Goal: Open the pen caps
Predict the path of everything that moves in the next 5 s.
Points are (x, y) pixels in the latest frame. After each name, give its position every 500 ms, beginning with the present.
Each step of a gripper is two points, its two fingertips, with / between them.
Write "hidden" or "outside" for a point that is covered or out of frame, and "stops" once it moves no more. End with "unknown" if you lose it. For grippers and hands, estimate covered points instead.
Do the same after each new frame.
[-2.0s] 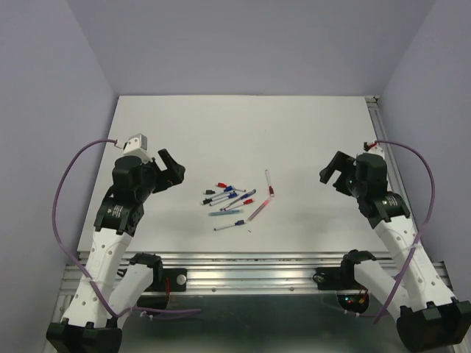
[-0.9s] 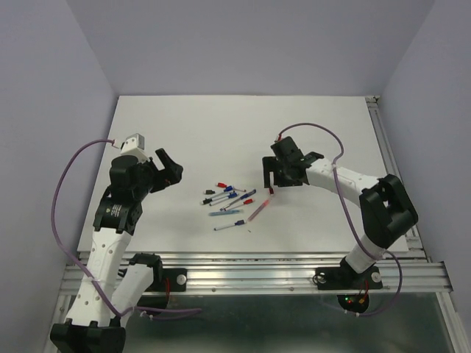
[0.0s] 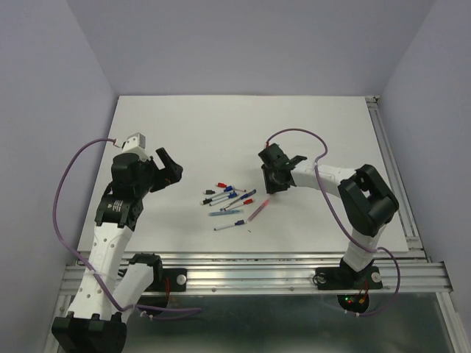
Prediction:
white marker body with red tip: hidden hidden (241, 176) (228, 183) (226, 181) (226, 180) (224, 178) (227, 178) (231, 175) (188, 141) (189, 161)
red marker cap: hidden hidden hidden hidden (233, 194) (233, 194) (232, 193) hidden hidden (258, 221) hidden
robot's left gripper: (158, 176)/(181, 168) (159, 176)/(182, 168) (188, 179)/(205, 174) (223, 188)/(237, 185) (227, 184)/(233, 182) (229, 181)/(229, 181) (228, 179)/(228, 179) (231, 180)/(231, 180) (232, 173)/(233, 173) (186, 138)/(187, 137) (188, 161)/(190, 160)
robot's right gripper: (270, 190)/(275, 189) (271, 187)/(274, 186) (252, 183)/(254, 182) (234, 198)/(235, 198) (232, 199)/(233, 198) (230, 203)/(233, 200) (230, 204)/(231, 203) (227, 200)/(228, 199) (233, 197)/(234, 196) (253, 229)/(254, 228) (252, 229)/(254, 229)

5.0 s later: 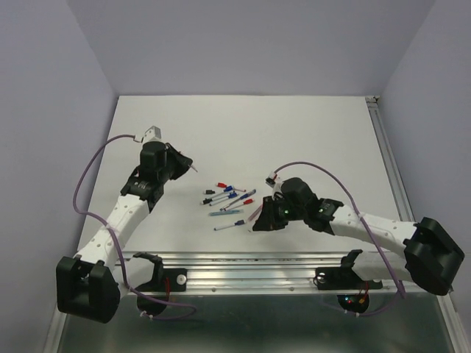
white marker body with red tip: (189, 163) (184, 144) (184, 135) (184, 141) stops
robot's left gripper: (188, 161)/(189, 160) (180, 147)/(181, 147) (184, 132)/(185, 132) (183, 143)/(186, 141) (174, 145)/(191, 136) (184, 178)/(203, 168) (200, 189)/(220, 181) (193, 190)/(213, 180) (193, 193)/(213, 183) (198, 195)/(219, 187) (229, 206)/(249, 209)
robot's right gripper: (252, 229)/(254, 229) (238, 216)/(240, 215) (246, 215)/(248, 214) (246, 212)/(248, 211) (248, 207)/(250, 207) (281, 201)/(284, 202) (309, 205)/(311, 206) (277, 158)/(280, 159) (271, 144)/(275, 144) (267, 144)/(284, 146) (284, 166)/(305, 171)

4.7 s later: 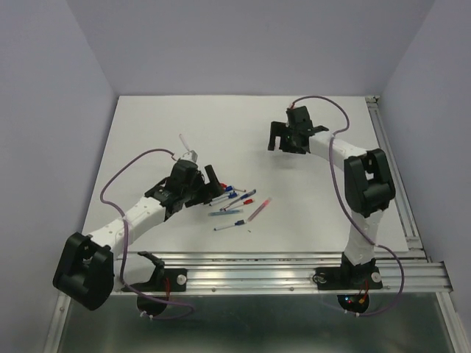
pink highlighter body: (258, 211) (258, 211) (258, 211) hidden hidden hidden (264, 204) hidden (261, 200) (257, 215) (241, 204)
translucent pink cap: (267, 201) (267, 201) hidden hidden hidden hidden (269, 193) hidden (265, 188) hidden hidden
robot's left gripper: (204, 197)/(224, 191) (243, 208)/(263, 214) (255, 207)/(270, 214) (259, 217)/(266, 221) (269, 217)/(269, 217) (265, 203)/(265, 203) (264, 205)/(264, 205) (264, 205)/(264, 205) (262, 199)/(269, 202) (255, 198)/(257, 199) (251, 221)/(253, 221)
robot's right gripper: (270, 148)/(291, 150) (292, 177)/(311, 186) (294, 178)/(309, 187) (291, 181)/(306, 190) (293, 182)/(307, 190) (282, 181)/(294, 188) (266, 186)/(275, 189) (267, 181)/(268, 181) (263, 185)/(264, 185) (256, 171)/(257, 172) (290, 132)/(292, 133)

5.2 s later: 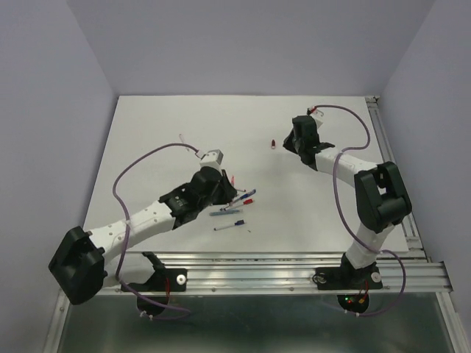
pink highlighter body: (232, 189) (195, 164) (178, 148) (177, 145) (181, 146) hidden (174, 149) stops
white marker body with blue tip: (225, 227) (225, 227) (225, 227) (225, 227) (225, 227) (225, 227) (225, 227) (225, 227) (227, 230) (234, 234) (240, 233)
robot's left gripper: (233, 190)/(235, 190) (191, 157)/(193, 156) (176, 149)/(178, 148) (177, 146)/(179, 145) (173, 151)/(184, 145) (199, 176)/(220, 170) (217, 217)/(238, 217) (223, 220)/(245, 224) (227, 225)/(246, 230) (234, 228)/(246, 232) (242, 228)/(242, 228)
robot's right gripper: (288, 140)/(289, 141) (284, 153)/(286, 153) (282, 151)/(286, 153) (282, 158)/(293, 163) (292, 167)/(312, 176) (295, 179)/(315, 189) (293, 183)/(313, 191) (293, 186)/(314, 194) (294, 189)/(315, 196) stops

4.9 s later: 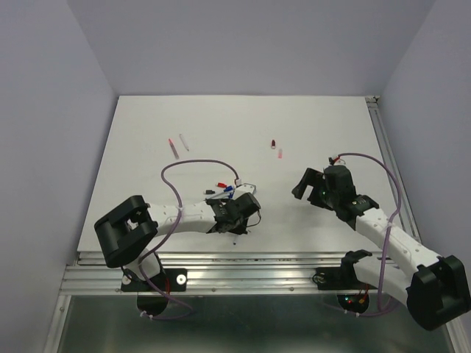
white marker body with blue tip: (238, 234) (247, 231) (251, 224) (256, 217) (255, 217) (248, 226) (238, 240) hidden (187, 157) (182, 150) (179, 145)
blue marker cap: hidden (253, 215) (257, 209) (261, 202) hidden hidden (265, 139) (268, 153) (269, 157) (275, 161) (278, 163)
robot's left gripper: (241, 228)/(241, 228) (250, 224)/(250, 224) (259, 212)/(259, 212) (260, 208)/(260, 208) (255, 207)/(262, 208) (255, 203)/(255, 203) (241, 226)/(241, 226) (210, 163)/(210, 163) (182, 151)/(182, 150) (179, 140)/(180, 140) (174, 142)/(180, 140)
robot's right gripper: (294, 190)/(315, 198) (276, 192)/(290, 195) (259, 198)/(269, 200) (256, 197)/(257, 198) (255, 198)/(256, 199) (249, 187)/(251, 187) (263, 128)/(265, 128) (270, 154)/(272, 155) (267, 152)/(277, 154) (271, 148)/(292, 152) (278, 168)/(297, 174)

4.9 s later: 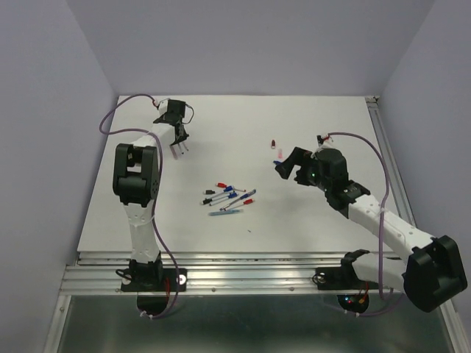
light blue highlighter: (226, 213) (226, 213) (226, 213) (226, 213) (226, 212) (229, 212) (234, 211) (238, 210) hidden hidden hidden
robot's left gripper: (175, 141)/(179, 140) (173, 153)/(192, 145) (211, 194)/(233, 193) (212, 207)/(234, 208) (209, 211)/(231, 211) (212, 215)/(235, 216) (218, 217)/(240, 220) (221, 212)/(244, 216) (222, 208)/(245, 213) (233, 216)/(254, 226) (238, 214)/(259, 224)
robot's right gripper: (277, 166)/(296, 170) (280, 173)/(298, 179) (278, 181)/(295, 187) (277, 183)/(294, 188) stops

